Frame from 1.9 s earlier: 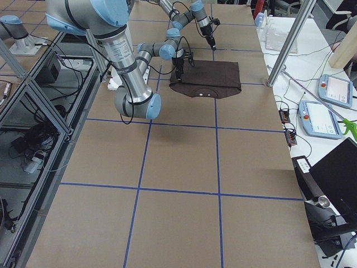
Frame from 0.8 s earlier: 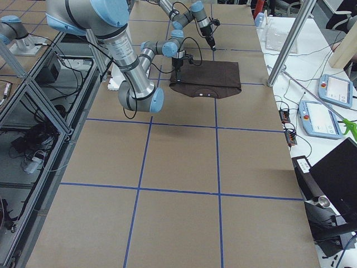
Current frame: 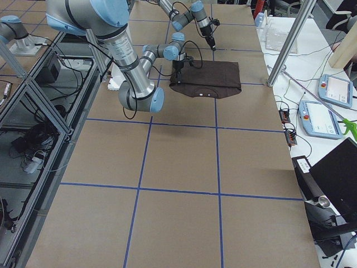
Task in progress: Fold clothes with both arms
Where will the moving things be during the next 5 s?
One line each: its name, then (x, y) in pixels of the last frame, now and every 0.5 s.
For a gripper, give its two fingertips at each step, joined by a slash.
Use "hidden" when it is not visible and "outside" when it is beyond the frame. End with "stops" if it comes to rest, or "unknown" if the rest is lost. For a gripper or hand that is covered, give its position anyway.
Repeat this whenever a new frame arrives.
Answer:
robot's left gripper: (213, 51)/(214, 52) (213, 51)/(214, 52) (212, 50)/(214, 51) (212, 50)/(214, 51) (212, 50)/(214, 51) (212, 50)/(214, 51) (212, 49)/(214, 50) (212, 49)/(214, 50) (204, 55)/(206, 56) (179, 62)/(181, 63) (172, 61)/(175, 62)
robot's right gripper: (177, 78)/(179, 85) (176, 83)/(178, 90) (173, 89)/(176, 96) (176, 85)/(174, 93) (177, 81)/(171, 89) (175, 83)/(170, 89) (175, 84)/(171, 87) (173, 85)/(173, 85) (173, 81)/(172, 81) stops

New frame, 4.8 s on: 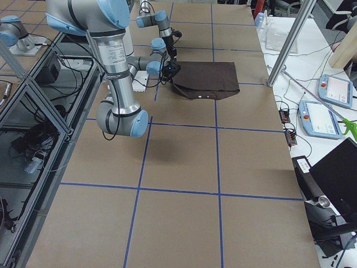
dark brown T-shirt: (204, 80) (204, 80) (204, 80) (204, 80) (201, 80) (198, 80) (196, 80) (200, 81) (202, 82) stops
robot's left gripper: (173, 61)/(175, 62) (171, 61)/(174, 63) (171, 63)/(174, 64) (171, 63)/(173, 64) (172, 63)/(172, 63) (170, 60)/(170, 60) (166, 51)/(166, 51) (177, 49)/(178, 49) (188, 51)/(188, 51) (201, 52)/(201, 52) (209, 59)/(209, 59)
robot's right gripper: (171, 82)/(171, 83) (172, 82)/(171, 82) (171, 82)/(171, 82) (171, 82)/(171, 82) (171, 82)/(171, 82) (169, 80)/(168, 80) (165, 76)/(165, 76) (185, 73)/(184, 74) (196, 76)/(196, 76) (203, 79)/(203, 79) (210, 83)/(209, 83)

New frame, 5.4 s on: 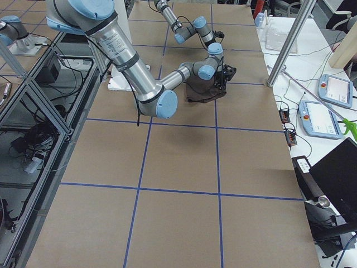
robot's left gripper: (219, 62)/(221, 63) (221, 56)/(226, 58) (219, 40)/(221, 42) (224, 12)/(221, 16) outside outside outside outside outside outside outside
robot's right gripper: (223, 86)/(221, 90) (233, 82)/(228, 92) (244, 96)/(239, 108) (256, 126)/(256, 142) (246, 159)/(250, 179) (239, 167)/(242, 188) (237, 166)/(240, 187) (233, 167)/(236, 187) (226, 162)/(229, 182) (217, 156)/(220, 174) (215, 154)/(217, 173)

